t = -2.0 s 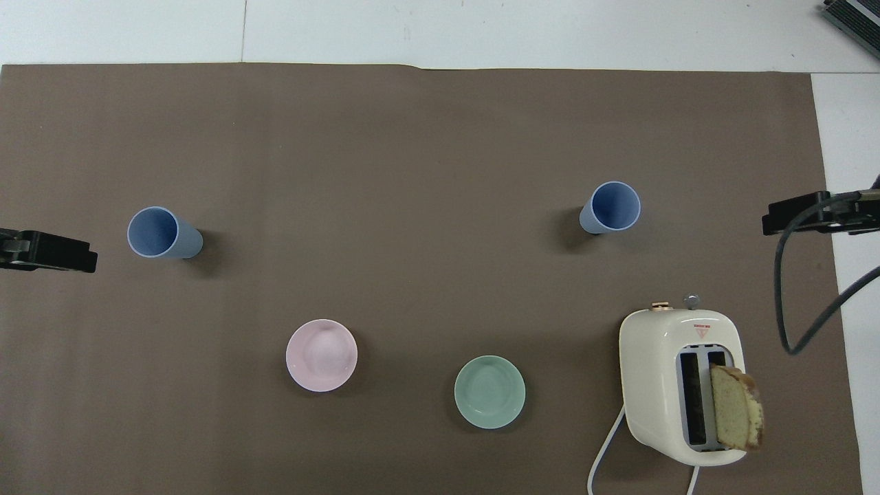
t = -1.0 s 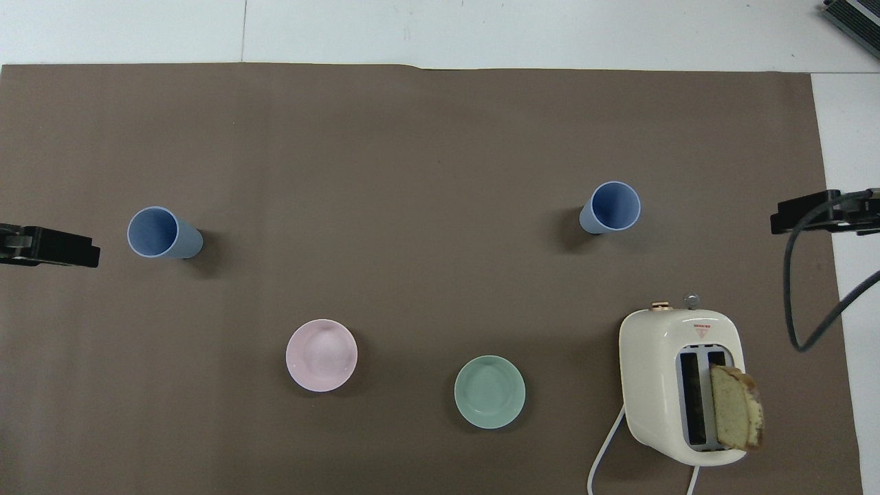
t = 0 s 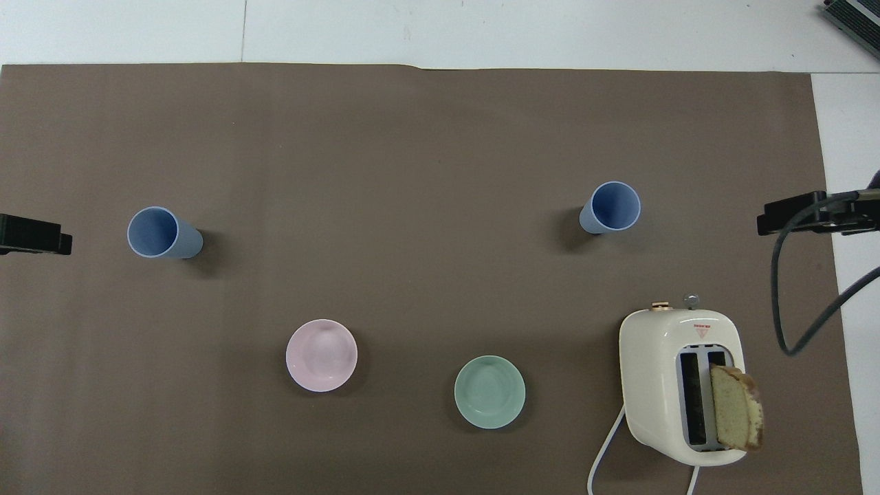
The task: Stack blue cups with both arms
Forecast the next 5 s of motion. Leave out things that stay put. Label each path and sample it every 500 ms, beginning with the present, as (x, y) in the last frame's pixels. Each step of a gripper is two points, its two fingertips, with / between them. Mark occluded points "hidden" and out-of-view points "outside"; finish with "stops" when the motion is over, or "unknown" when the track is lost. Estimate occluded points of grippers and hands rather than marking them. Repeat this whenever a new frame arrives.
blue cup: (164, 234) (164, 234) (164, 234) (164, 234) (164, 234) (164, 216) (237, 202) (358, 210) (386, 223) (400, 229) (403, 231)
robot's left gripper: (56, 243)/outside (58, 203)/outside (83, 216)/(21, 227) (143, 230)/(89, 245) (143, 242)/(111, 252) (124, 222)/(121, 222) (198, 209)/(196, 210) (333, 219)/(331, 220) (374, 234)/(372, 235) stops

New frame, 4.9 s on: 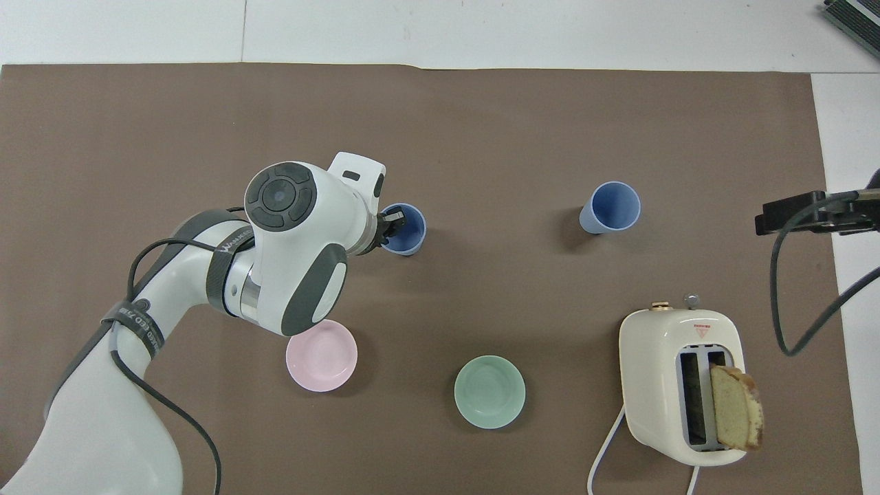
blue cup: (610, 208) (610, 208) (610, 208) (610, 208) (610, 208) (610, 208) (610, 208) (610, 208) (608, 207) (593, 201) (536, 201)
robot's left gripper: (379, 235)/(376, 237) (385, 220)/(349, 237) (310, 202)/(255, 216) (207, 223)/(142, 219) (137, 240)/(64, 234) (105, 248)/(26, 243) (101, 260)/(20, 254) (99, 261)/(17, 255) (89, 253)/(5, 247) stops
robot's right gripper: (840, 226)/(762, 226) (840, 226)/(762, 226) (839, 226)/(761, 226) (783, 207)/(715, 206) (729, 193)/(671, 192) (694, 192)/(642, 190) (670, 199)/(622, 198) (648, 208)/(606, 208) (626, 210)/(621, 210) (620, 201)/(618, 201) (578, 204)/(576, 204)

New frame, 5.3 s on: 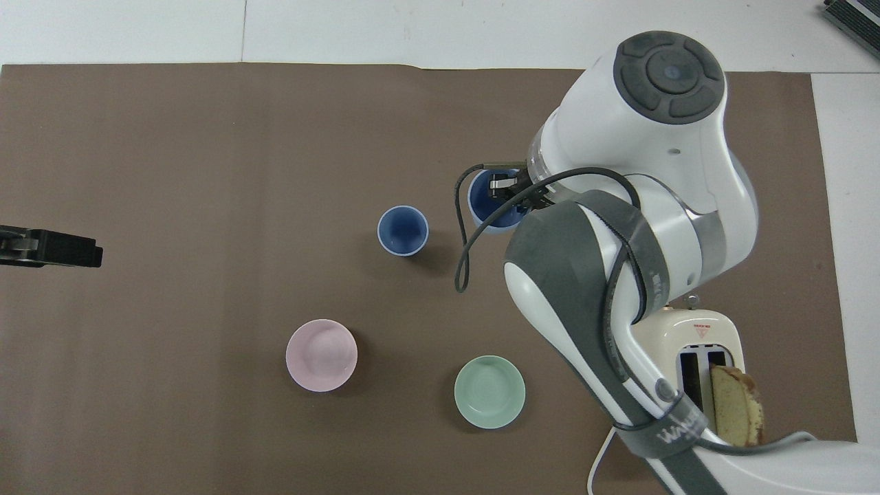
blue cup: (496, 201) (444, 183) (415, 190) (402, 202) (397, 207) (395, 211) (403, 220) (403, 222) (403, 228) stops
robot's right gripper: (524, 205)/(521, 205) (466, 184)/(464, 183) (439, 198)/(437, 197) (433, 205)/(431, 205) (419, 213)/(417, 212) (420, 214)/(418, 214) (430, 222)/(428, 222) (430, 224)/(428, 224) (432, 230)/(429, 230) (441, 228)/(421, 227) (476, 210)/(434, 206)

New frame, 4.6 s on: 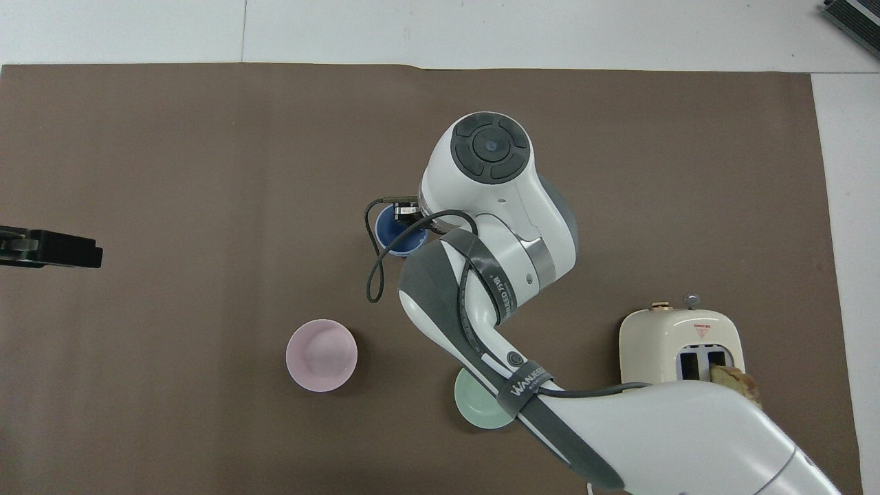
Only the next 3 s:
robot's right gripper: (444, 227)/(422, 226) (515, 196)/(461, 192) (654, 177)/(592, 171) (756, 179)/(687, 171) (820, 181)/(748, 173) (846, 191)/(770, 183) (846, 190)/(771, 187)

